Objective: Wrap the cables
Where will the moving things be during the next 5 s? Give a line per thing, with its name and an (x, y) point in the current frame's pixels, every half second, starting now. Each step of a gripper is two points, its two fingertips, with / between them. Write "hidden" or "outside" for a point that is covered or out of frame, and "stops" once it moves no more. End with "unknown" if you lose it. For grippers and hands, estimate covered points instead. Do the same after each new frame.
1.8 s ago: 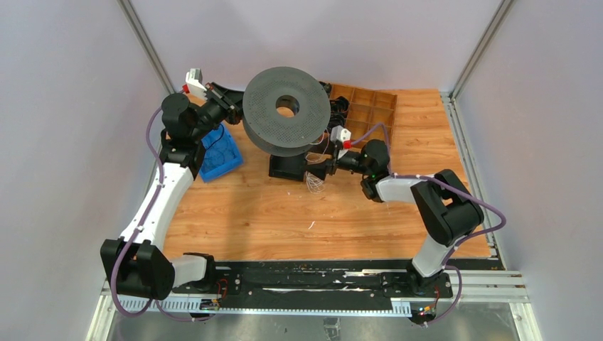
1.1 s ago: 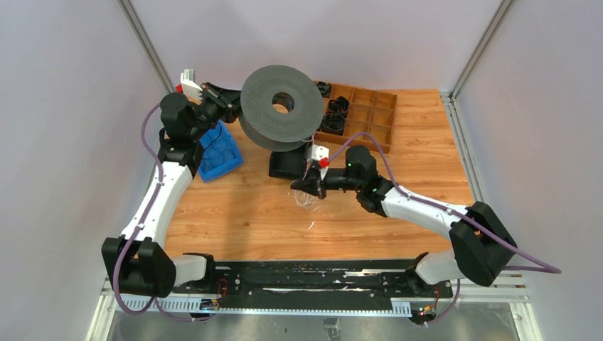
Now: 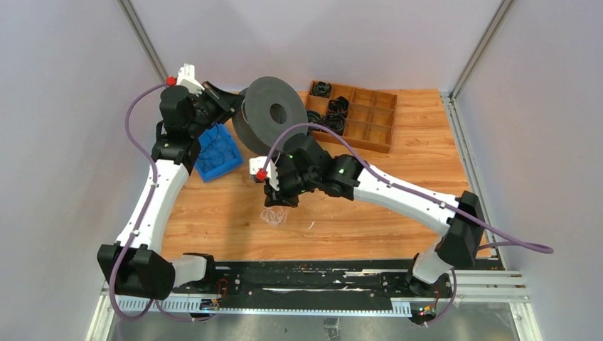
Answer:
dark grey spool: (269, 116) (271, 125) (279, 134) (281, 153) (288, 161) (302, 161) (313, 160) (313, 158) (312, 139) (308, 132) (304, 127)
thin white cable: (274, 209) (285, 194) (285, 181) (297, 168) (310, 165) (322, 162) (334, 159) (343, 159) (351, 170) (338, 181) (334, 187)
robot's left gripper: (245, 97)/(245, 96) (251, 100)/(252, 99) (270, 108)/(270, 108) (280, 121)/(281, 122) (293, 131)/(294, 132) (305, 144)/(305, 144) (306, 145)/(307, 145) (302, 136)/(302, 137) (291, 111)/(291, 112) (284, 111)/(285, 110) (277, 111)/(277, 111)
robot's right gripper: (265, 206)/(265, 205) (274, 190)/(274, 189) (282, 170)/(283, 169) (300, 145)/(300, 144) (320, 131)/(320, 130) (336, 125)/(336, 124) (363, 121)/(363, 121) (367, 132)/(367, 132) (356, 144)/(357, 144) (342, 159)/(342, 158) (331, 169)/(331, 169)

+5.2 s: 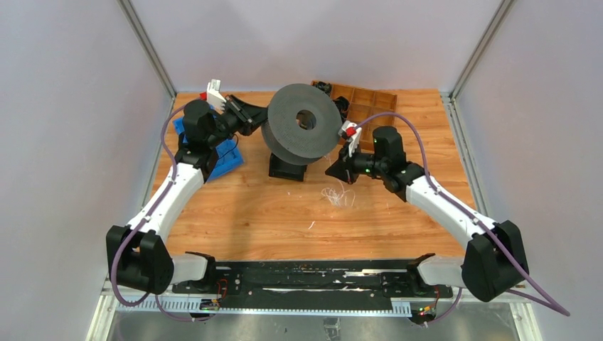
dark grey spool: (301, 124) (295, 122) (288, 121) (285, 128) (284, 132) (283, 133) (281, 133) (279, 134) (275, 138) (274, 141) (277, 145)
thin white cable: (336, 191) (320, 190) (305, 189) (302, 189) (300, 191) (298, 194) (297, 196) (295, 199) (287, 200) (286, 191) (290, 179)
robot's left gripper: (274, 110)/(274, 110) (269, 107)/(269, 106) (263, 106)/(263, 105) (262, 108)/(262, 108) (261, 116)/(261, 115) (256, 114)/(256, 114) (257, 113)/(257, 113) (256, 116)/(256, 115) (253, 116)/(253, 116) (254, 118)/(254, 118) (262, 116)/(263, 116)
robot's right gripper: (325, 172)/(326, 172) (308, 182)/(308, 182) (290, 182)/(290, 181) (294, 186)/(294, 185) (292, 190)/(292, 189) (300, 193)/(300, 192) (305, 192)/(305, 191) (284, 200)/(284, 199) (268, 199)/(268, 197) (270, 197)/(270, 195) (285, 169)/(285, 168)

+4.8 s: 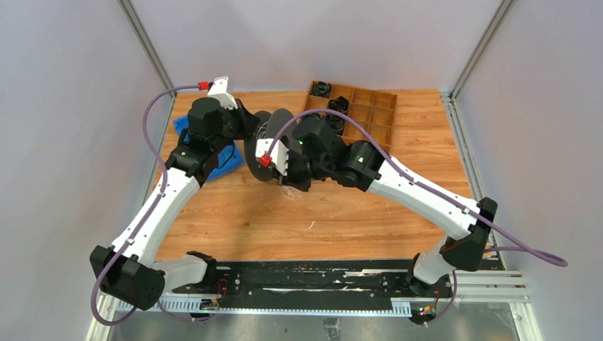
dark grey spool: (274, 145) (280, 146) (281, 146) (282, 149) (285, 158) (287, 162) (293, 165) (298, 166) (299, 159) (299, 152) (300, 148)
thin white cable: (288, 185) (292, 171) (289, 163) (283, 157) (281, 153) (286, 156) (296, 165) (307, 172) (317, 172) (328, 171) (332, 170)
robot's left gripper: (257, 117)/(258, 117) (268, 117)/(269, 117) (271, 116)/(272, 116) (277, 118)/(278, 119) (282, 125)/(283, 126) (284, 132)/(285, 132) (297, 143)/(298, 143) (293, 130)/(294, 130) (294, 116)/(294, 116) stops
robot's right gripper: (278, 184)/(278, 183) (291, 159)/(292, 158) (302, 139)/(303, 138) (313, 124)/(313, 123) (313, 121)/(314, 120) (321, 112)/(321, 111) (360, 106)/(360, 106) (351, 148)/(358, 141) (337, 168)/(342, 158) (356, 164)/(364, 153) (340, 170)/(346, 157)

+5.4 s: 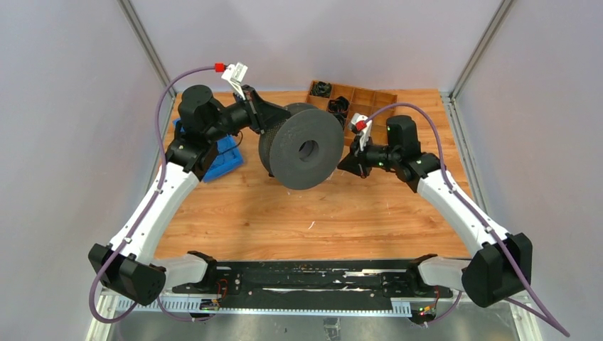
dark grey spool: (301, 146) (284, 127) (270, 115) (273, 116) (278, 118) (283, 119) stops
thin white cable: (325, 170) (325, 162) (348, 161) (331, 169) (297, 186) (313, 183) (312, 188) stops
robot's left gripper: (289, 111)/(289, 111) (265, 95)/(265, 95) (248, 86)/(249, 86) (248, 86)/(249, 86) (256, 87)/(256, 86) (263, 88)/(264, 88) stops
robot's right gripper: (337, 166)/(338, 165) (359, 186)/(359, 185) (409, 185)/(410, 185) (400, 195)/(405, 187) (357, 177)/(363, 164) (316, 166)/(319, 149) (311, 169)/(312, 157) (318, 160)/(318, 159) (341, 157)/(344, 148) (320, 175)/(322, 151) (313, 171)/(314, 160)

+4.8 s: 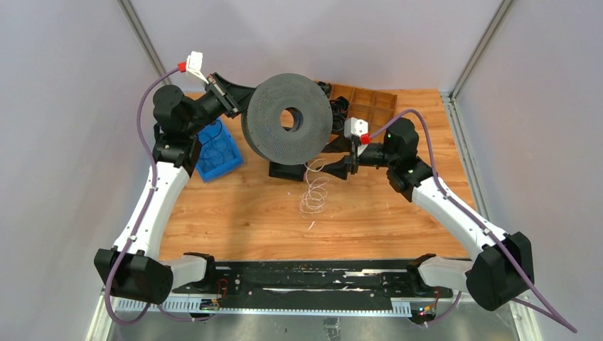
dark grey spool: (286, 119) (286, 119) (286, 120) (286, 120) (287, 117) (287, 115) (287, 112) (286, 108) (283, 107) (279, 108) (274, 109)
thin white cable: (314, 189) (318, 186) (326, 177) (346, 154) (342, 163) (339, 171) (333, 181) (324, 190) (310, 200) (292, 210) (275, 218)
robot's left gripper: (264, 90)/(264, 90) (264, 90)/(264, 90) (263, 91)/(263, 91) (264, 92)/(264, 92) (265, 94)/(265, 94) (263, 89)/(263, 89) (262, 85)/(262, 84) (261, 81)/(261, 81) (259, 80)/(259, 79) (257, 84)/(257, 84) (250, 87)/(250, 87)
robot's right gripper: (316, 168)/(317, 152) (313, 165)/(313, 164) (345, 132)/(346, 131) (360, 118)/(360, 118) (364, 118)/(365, 117) (348, 151)/(349, 150) (334, 168)/(334, 167) (323, 178)/(323, 178) (309, 189)/(309, 188) (288, 196)/(288, 196) (269, 193)/(269, 192)

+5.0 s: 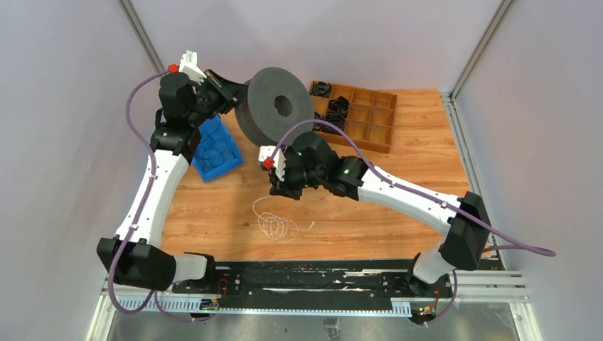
dark grey spool: (274, 108) (274, 122) (277, 132) (280, 139) (280, 144) (282, 148) (288, 155) (291, 156) (293, 154) (296, 154) (298, 151)
thin white cable: (275, 219) (270, 211) (264, 195) (271, 186) (290, 176) (306, 168) (305, 170) (310, 173) (310, 178) (308, 181) (312, 190)
robot's left gripper: (250, 87)/(250, 86) (253, 98)/(254, 97) (261, 103)/(261, 103) (265, 107)/(266, 107) (273, 111)/(274, 112) (279, 118)/(280, 118) (289, 128)/(290, 128) (290, 125)/(290, 125) (288, 120)/(289, 120) stops
robot's right gripper: (270, 194)/(270, 193) (263, 181)/(263, 180) (264, 169)/(264, 168) (273, 159)/(273, 158) (296, 140)/(296, 139) (316, 124)/(317, 124) (344, 118)/(344, 117) (337, 150)/(343, 141) (322, 181)/(328, 168) (318, 185)/(322, 173) (317, 190)/(322, 176)

